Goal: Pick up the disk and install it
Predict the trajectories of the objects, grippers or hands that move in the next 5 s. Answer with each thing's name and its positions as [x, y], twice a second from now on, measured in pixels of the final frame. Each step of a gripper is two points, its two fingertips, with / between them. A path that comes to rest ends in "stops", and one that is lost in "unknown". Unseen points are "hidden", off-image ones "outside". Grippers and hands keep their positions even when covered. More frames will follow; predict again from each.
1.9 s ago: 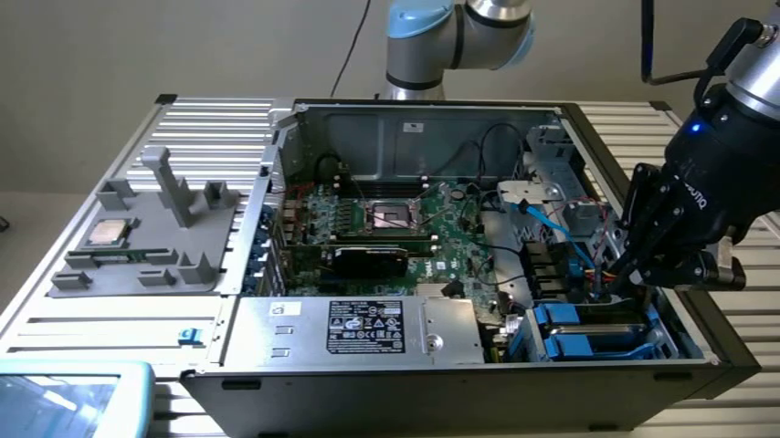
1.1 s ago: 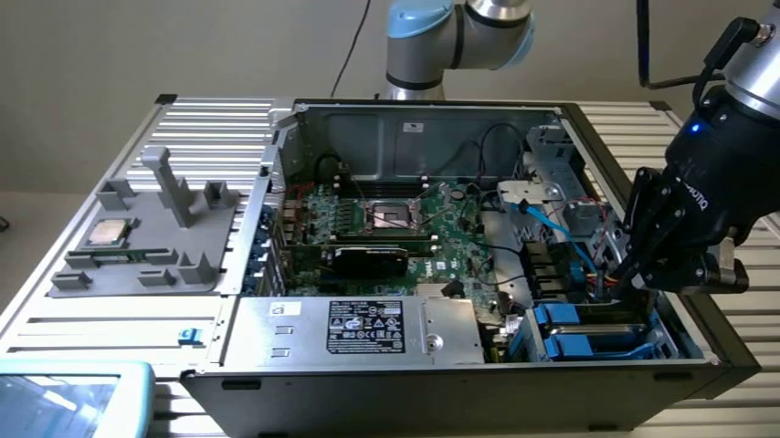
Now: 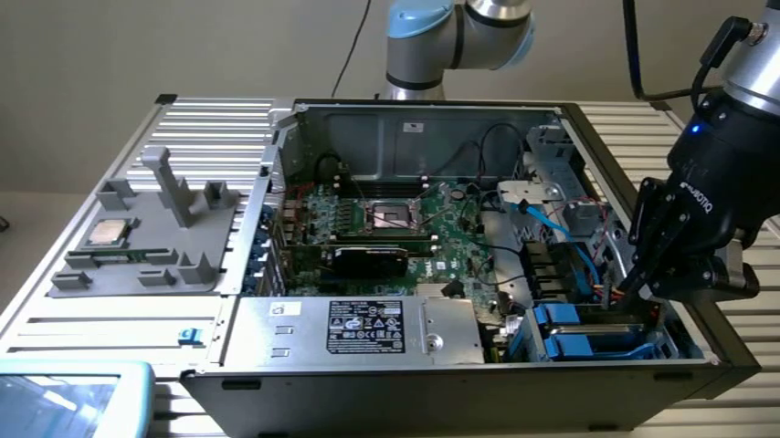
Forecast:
red and black drive cable: [612, 293] [613, 292] [615, 288] [618, 282] [619, 282] [619, 278] [618, 272] [617, 265] [620, 265] [625, 268] [630, 271]
gripper: [630, 311]/[628, 305] [630, 311]/[628, 305] [633, 318]/[625, 299] [639, 327]/[623, 287] [641, 329]/[622, 284] [642, 327]/[623, 281] [634, 316]/[618, 270] [626, 303]/[613, 258] [619, 292]/[609, 247] [617, 283]/[607, 237] [617, 274]/[609, 228]

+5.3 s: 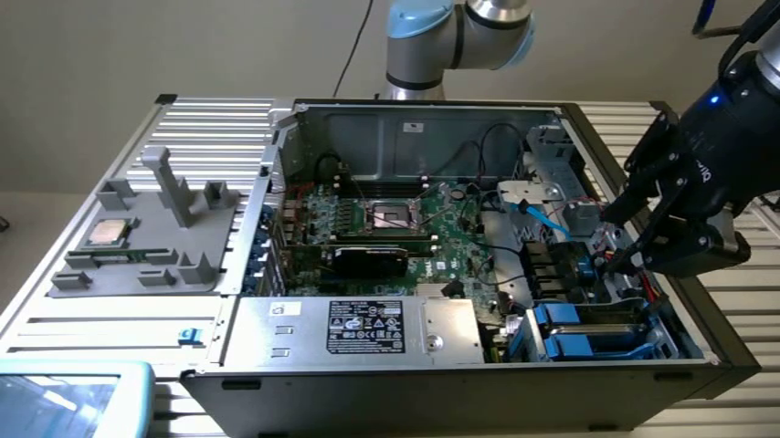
gripper: [619, 268]/[611, 222] [631, 253]/[621, 206] [633, 250]/[623, 203] [633, 250]/[623, 203] [633, 250]/[623, 203] [637, 257]/[627, 208] [645, 268]/[635, 216] [655, 282]/[644, 227] [660, 287]/[649, 230] [670, 288]/[655, 230] [680, 289]/[660, 230]

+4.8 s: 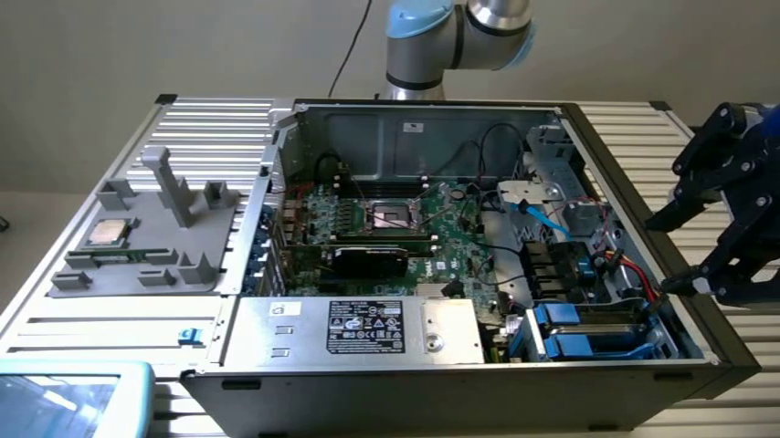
gripper: [676, 288]/[658, 230] [686, 289]/[663, 230] [692, 289]/[663, 231] [690, 290]/[656, 232] [690, 293]/[653, 235] [698, 304]/[658, 245] [707, 309]/[664, 249] [716, 310]/[668, 251] [718, 315]/[668, 258] stops

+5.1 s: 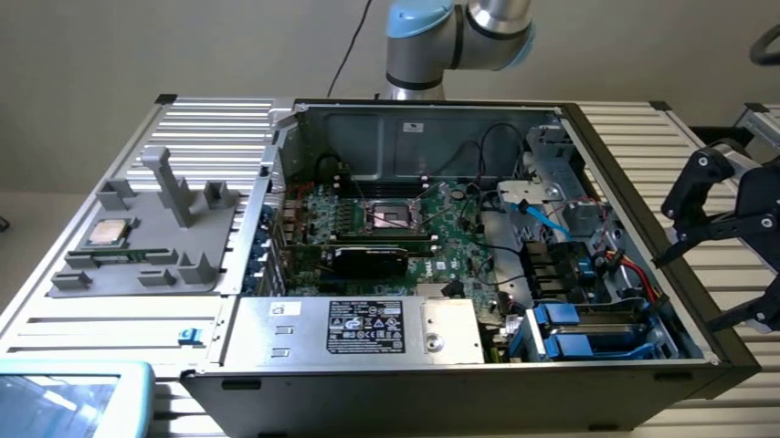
gripper: [718, 320]/[666, 263] [720, 317]/[667, 261] [720, 323]/[667, 268] [712, 336]/[660, 280] [694, 342]/[643, 287] [677, 346]/[628, 292] [670, 348]/[620, 297] [668, 348]/[617, 298] [670, 346]/[619, 296] stops

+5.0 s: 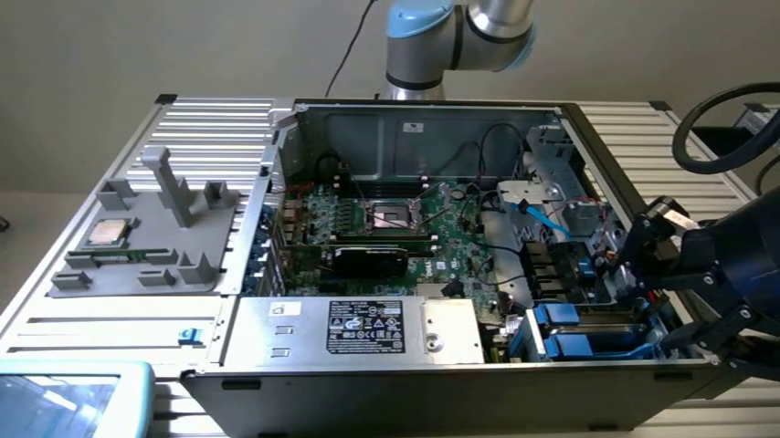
gripper: [672, 342]/[625, 296] [673, 339]/[632, 299] [667, 335]/[636, 305] [667, 336]/[636, 306] [664, 336]/[633, 305] [660, 334]/[629, 304] [661, 331]/[631, 301] [664, 330]/[633, 301] [663, 331]/[633, 302] [662, 331]/[632, 302] [656, 327]/[635, 306]

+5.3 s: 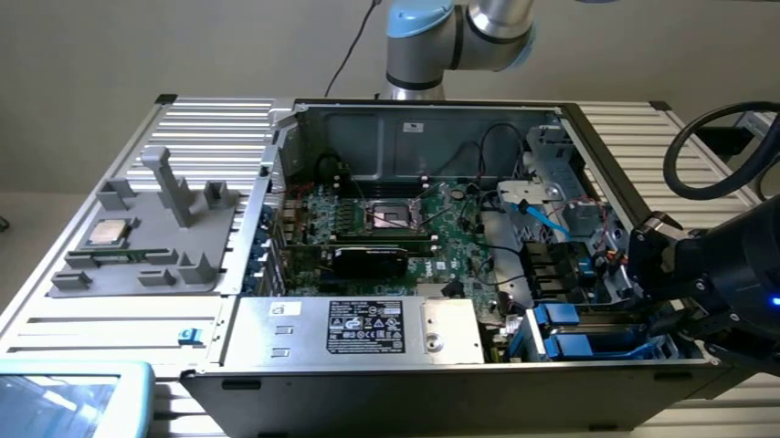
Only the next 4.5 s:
gripper: [656, 326]/[635, 306] [655, 326]/[634, 306] [653, 324]/[635, 307] [647, 318]/[641, 312] [647, 318]/[641, 312] [647, 318]/[641, 312] [647, 316]/[641, 310] [643, 314]/[636, 308] stops

